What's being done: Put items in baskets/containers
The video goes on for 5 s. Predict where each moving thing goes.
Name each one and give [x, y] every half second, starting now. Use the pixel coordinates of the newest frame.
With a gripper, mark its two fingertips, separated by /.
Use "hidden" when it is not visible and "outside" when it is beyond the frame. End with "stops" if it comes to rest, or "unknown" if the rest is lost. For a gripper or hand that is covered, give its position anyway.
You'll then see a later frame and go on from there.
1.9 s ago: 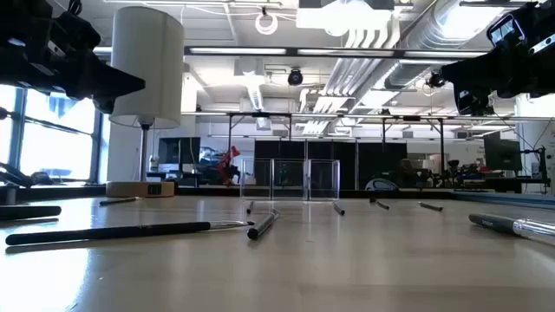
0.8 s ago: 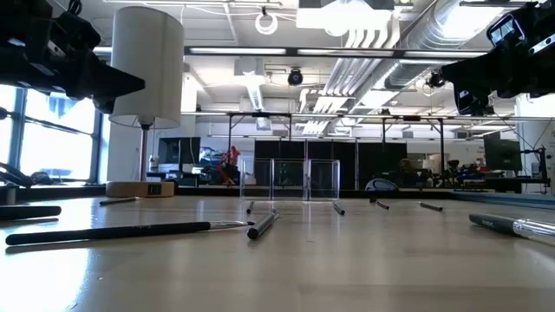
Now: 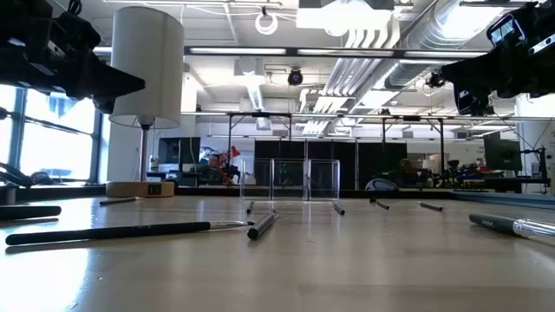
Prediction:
thin black makeup brush: [121, 200] [121, 200] [121, 200] [121, 200] [121, 200] [121, 200] [121, 200] [121, 200] [125, 197] [136, 189] [183, 154]
robot's left gripper: [143, 83]/[143, 83] [143, 83]/[143, 83] [156, 78]/[156, 78] [182, 96]/[182, 96] [159, 146]/[159, 146] [131, 178]/[143, 179] [134, 190]/[147, 191] [136, 198]/[148, 200] [142, 199]/[147, 200] [145, 198]/[145, 198] [195, 147]/[195, 147]

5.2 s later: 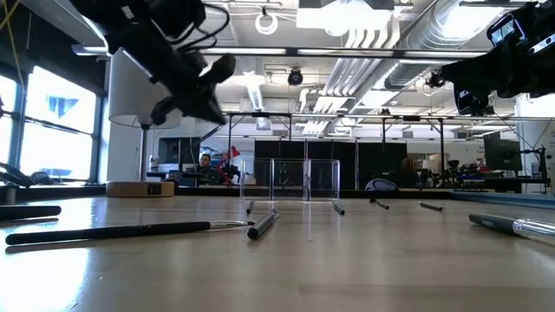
thin black makeup brush: [214, 131] [244, 103] [258, 116] [261, 133] [262, 148] [263, 163] stops
robot's left gripper: [228, 121]/[228, 121] [261, 64]/[261, 64] [268, 86]/[268, 86] [272, 109]/[272, 109] [272, 116]/[272, 116] [273, 116]/[276, 113] [272, 87]/[275, 82] [273, 87]/[279, 83] [256, 73]/[263, 71] [219, 93]/[219, 93] [220, 92]/[220, 92]

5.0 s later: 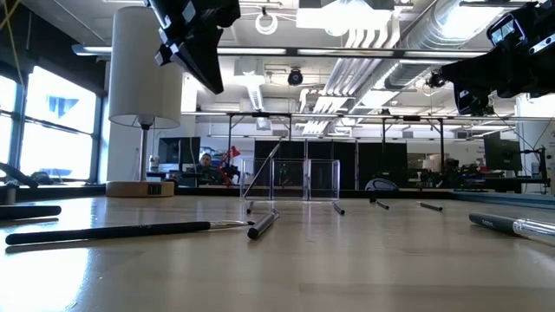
small black makeup brush: [429, 206] [429, 206] [429, 206] [429, 206] [429, 206] [429, 206] [429, 206] [429, 206] [429, 206] [429, 206] [416, 187]
robot's left gripper: [220, 92]/[220, 92] [192, 115]/[192, 115] [150, 133]/[150, 133] [130, 86]/[130, 86] [131, 84]/[131, 84] stops
robot's right gripper: [443, 71]/[443, 71] [440, 67]/[440, 67] [400, 51]/[400, 51] [422, 116]/[422, 116] [430, 169]/[430, 169] [423, 191]/[423, 191] [420, 193]/[420, 193] [414, 194]/[425, 193] [414, 196]/[424, 195] [421, 211]/[431, 210] [423, 210]/[424, 210]

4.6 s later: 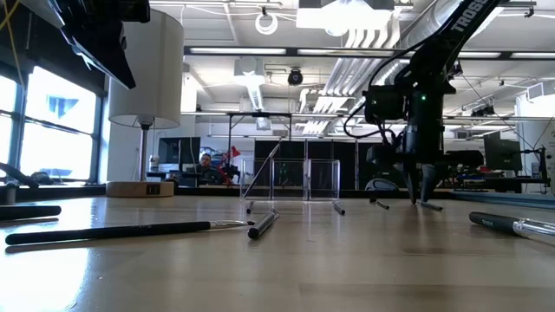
small black makeup brush: [429, 206] [413, 182] [396, 158] [369, 131] [327, 133] [316, 161] [314, 172] stops
robot's left gripper: [134, 85]/[134, 85] [134, 85]/[134, 85] [135, 85]/[135, 85] [139, 83]/[139, 83] [140, 83]/[140, 83] [145, 83]/[145, 83] [153, 82]/[153, 81] [158, 90]/[158, 84] [119, 112]/[127, 105] outside outside
robot's right gripper: [423, 211]/[430, 211] [422, 206]/[422, 206] [402, 154]/[403, 154] [360, 107]/[360, 107] [319, 96]/[319, 96] [312, 122]/[313, 123] [332, 96]/[335, 99] [391, 146]/[391, 146] [421, 172]/[421, 172] [413, 166]/[413, 166] [397, 155]/[397, 155]

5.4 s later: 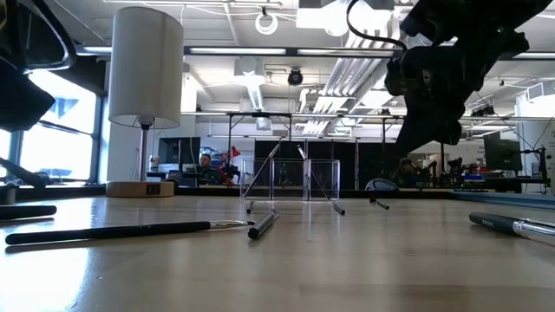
thick black and silver makeup brush: [16, 212] [98, 167] [199, 107] [285, 54] [290, 41] [300, 39] [315, 70] [326, 92] [308, 91] [284, 119] [280, 142]
robot's left gripper: outside outside [217, 99]/[217, 99] [277, 41]/[277, 41] [281, 25]/[281, 25] [288, 35]/[293, 21] [279, 65]/[290, 44] [209, 72]/[213, 66] [184, 70]/[184, 69] stops
robot's right gripper: [396, 154]/[396, 154] [373, 113]/[373, 113] [338, 50]/[338, 49] [312, 73]/[307, 62] [301, 76]/[296, 64] [303, 83]/[301, 81] [337, 120]/[336, 119] [351, 164]/[352, 165] [290, 108]/[291, 109] [260, 131]/[262, 133] [268, 150]/[272, 152]

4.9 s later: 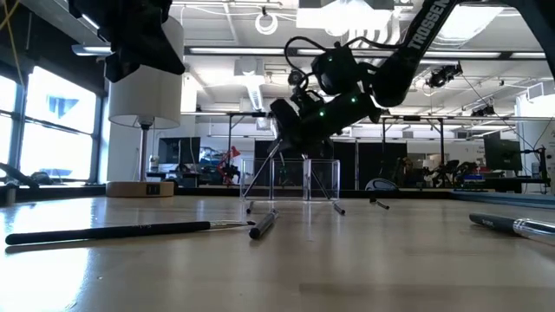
thick black and silver makeup brush: [281, 141] [278, 143] [275, 144] [265, 110] [286, 5] hidden hidden hidden [283, 3] [283, 19] [285, 21]
robot's left gripper: [184, 70]/[184, 70] [184, 69]/[184, 69] [182, 68]/[182, 68] [185, 68]/[185, 68] [225, 7]/outside outside outside outside outside outside [283, 0]/outside
robot's right gripper: [269, 149]/[271, 151] [268, 151]/[270, 152] [266, 150]/[268, 151] [257, 107]/[259, 109] [281, 4]/[281, 7] outside outside outside outside [282, 12]/[286, 26] [283, 11]/[287, 26]

